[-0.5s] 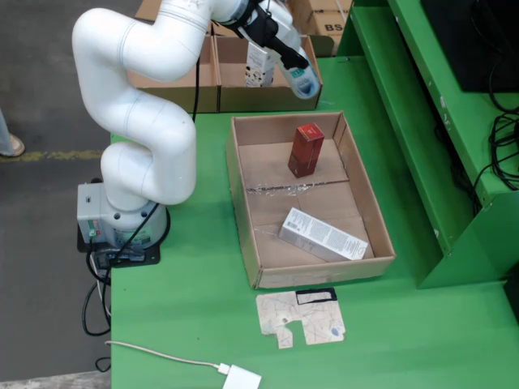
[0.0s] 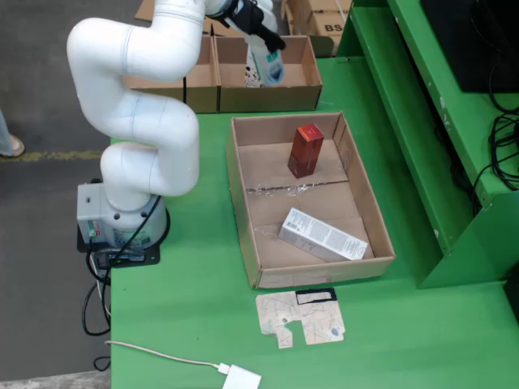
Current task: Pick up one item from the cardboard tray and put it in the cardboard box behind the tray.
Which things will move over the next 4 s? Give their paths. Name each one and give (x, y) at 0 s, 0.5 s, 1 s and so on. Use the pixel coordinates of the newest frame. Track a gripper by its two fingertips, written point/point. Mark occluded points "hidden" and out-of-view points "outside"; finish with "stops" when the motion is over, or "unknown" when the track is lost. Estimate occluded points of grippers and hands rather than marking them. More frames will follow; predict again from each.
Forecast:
white bottle with teal label: (264, 48) (252, 43) (240, 38) (232, 31) (221, 22) (199, 18) (181, 19) (176, 13) (173, 8)
black robot gripper: (283, 46)/(259, 42) (272, 35)/(245, 32) (261, 24)/(232, 22) (252, 15)/(224, 13) (239, 5)/(212, 4) outside outside outside outside

